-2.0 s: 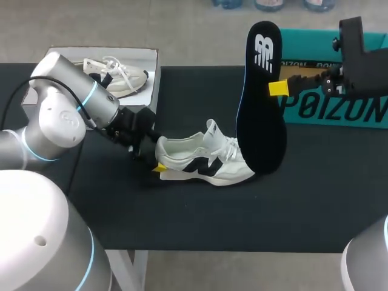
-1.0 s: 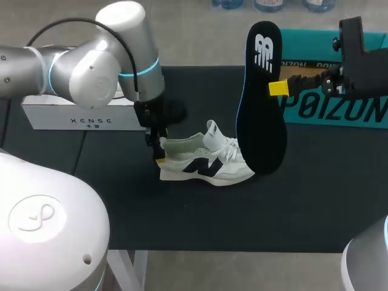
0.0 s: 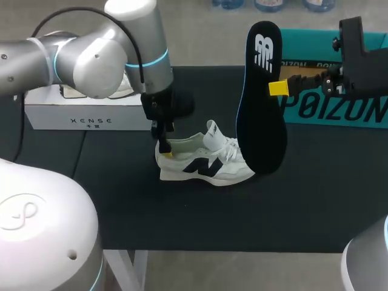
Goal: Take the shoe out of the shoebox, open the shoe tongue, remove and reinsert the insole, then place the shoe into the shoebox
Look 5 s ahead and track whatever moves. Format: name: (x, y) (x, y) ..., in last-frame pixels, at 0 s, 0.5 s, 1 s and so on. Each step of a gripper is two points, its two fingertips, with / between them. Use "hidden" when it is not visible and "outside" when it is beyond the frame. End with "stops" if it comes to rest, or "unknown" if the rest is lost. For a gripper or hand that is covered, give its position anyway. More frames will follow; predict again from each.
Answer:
white sneaker: (205, 158) (205, 158) (205, 158) (204, 154) (204, 147) (204, 141) (202, 139) (208, 140) (209, 140) (204, 139) (202, 140)
robot's left gripper: (170, 134)/(169, 156) (193, 124)/(189, 145) (204, 132)/(200, 144) (202, 137)/(202, 138) (204, 122)/(204, 123) (202, 122)/(202, 122) (205, 121)/(204, 121) (207, 121)/(206, 120) (210, 123)/(209, 123) (210, 123)/(209, 122) (208, 128)/(207, 128)

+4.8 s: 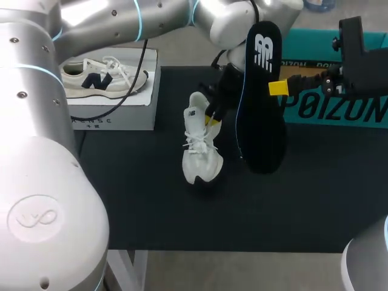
black and blue insole: (262, 100) (262, 100) (262, 100) (262, 100) (262, 100) (263, 97) (266, 89) (270, 71) (270, 54) (280, 59) (273, 61)
robot's left gripper: (208, 125)/(207, 125) (210, 132)/(209, 131) (215, 131)/(211, 129) (228, 119)/(204, 114) (229, 101)/(200, 99) (237, 97)/(208, 98) (253, 88)/(223, 97) (253, 73)/(226, 85) (248, 67)/(228, 78) (246, 50)/(238, 64) (247, 49)/(241, 64)
robot's right gripper: (270, 90)/(270, 90) (270, 90)/(270, 90) (270, 90)/(270, 90) (270, 90)/(270, 90) (269, 90)/(270, 90) (270, 90)/(270, 90) (269, 90)/(270, 90) (285, 60)/(285, 60) (282, 35)/(282, 36) (292, 44)/(292, 45) (283, 46)/(283, 47)

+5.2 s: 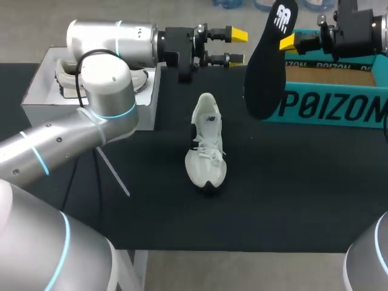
black and blue insole: (270, 61) (271, 56) (265, 56) (259, 56) (255, 54) (251, 52) (248, 49) (246, 47) (245, 44) (243, 38) (241, 33)
robot's left gripper: (247, 38)/(244, 58) (257, 33)/(253, 61) (256, 39)/(253, 65) (258, 51)/(256, 67) (257, 62)/(257, 63) (250, 57)/(250, 58) (247, 54)/(247, 55) (241, 43)/(241, 45) (242, 43)/(242, 44) (243, 22)/(244, 24) (239, 29)/(239, 30)
robot's right gripper: (280, 46)/(280, 47) (281, 40)/(281, 40) (271, 42)/(271, 43) (265, 39)/(265, 40) (265, 39)/(266, 40) (278, 20)/(280, 39) (290, 26)/(291, 51) (292, 29)/(292, 54) (293, 29)/(294, 52) (292, 36)/(292, 56) (295, 36)/(296, 57)

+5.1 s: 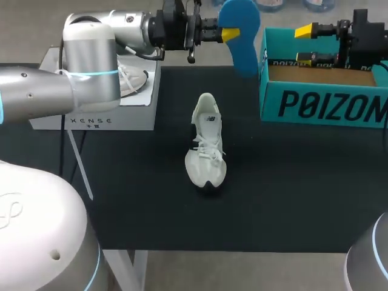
black and blue insole: (241, 35) (242, 39) (242, 43) (241, 45) (242, 54) (242, 63) (245, 67) (246, 69) (249, 69) (248, 72) (247, 75)
robot's left gripper: (239, 28)/(239, 30) (239, 26)/(239, 27) (241, 31)/(241, 31) (240, 32)/(240, 32) (236, 38)/(235, 37) (237, 48)/(237, 47) (242, 51)/(242, 50) (244, 53)/(244, 51) (247, 51)/(247, 50) (247, 58)/(247, 56) (247, 60)/(247, 59)
robot's right gripper: (295, 35)/(296, 56) (289, 36)/(293, 56) (287, 39)/(292, 59) (284, 43)/(289, 64) (286, 46)/(291, 66) (288, 44)/(299, 58) (283, 34)/(306, 41) (266, 35)/(295, 39) (246, 44)/(283, 46) (238, 43)/(275, 44) (228, 54)/(266, 53)

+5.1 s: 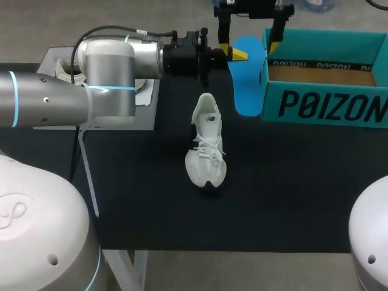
black and blue insole: (247, 75) (247, 76) (247, 76) (246, 76) (246, 76) (243, 71) (238, 70) (232, 65) (231, 55) (231, 45) (230, 41)
robot's left gripper: (247, 60)/(247, 58) (246, 60)/(246, 59) (246, 60)/(246, 59) (246, 60)/(246, 59) (246, 60)/(246, 59) (243, 56)/(243, 55) (237, 55)/(237, 54) (233, 50)/(233, 49) (232, 47)/(232, 46) (232, 28)/(232, 28) (229, 29)/(229, 29)
robot's right gripper: (227, 53)/(265, 53) (225, 52)/(263, 53) (225, 52)/(264, 53) (226, 52)/(264, 53) (232, 51)/(269, 57) (266, 44)/(296, 55) (273, 44)/(298, 59) (275, 48)/(296, 61) (278, 51)/(296, 66) (281, 46)/(287, 60) (282, 51)/(290, 66)

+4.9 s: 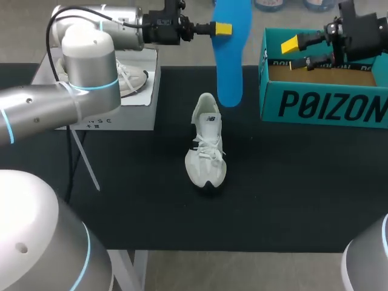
black and blue insole: (231, 42) (227, 35) (227, 29) (228, 25) (229, 21) (229, 17) (230, 16) (232, 21) (235, 26) (239, 27) (242, 28)
robot's left gripper: (231, 30)/(231, 30) (229, 26)/(229, 27) (230, 31)/(230, 32) (225, 22)/(225, 23) (224, 19)/(224, 20) (225, 13)/(225, 14) (227, 20)/(227, 22) (226, 20)/(226, 22) (233, 28)/(233, 29) (237, 31)/(237, 32) (244, 36)/(244, 37)
robot's right gripper: (282, 51)/(289, 66) (282, 52)/(290, 67) (282, 52)/(290, 67) (282, 52)/(290, 67) (282, 52)/(290, 67) (282, 52)/(290, 67) (282, 52)/(290, 67) (282, 52)/(290, 67) (281, 41)/(287, 56) (273, 33)/(276, 61) (263, 31)/(265, 57)

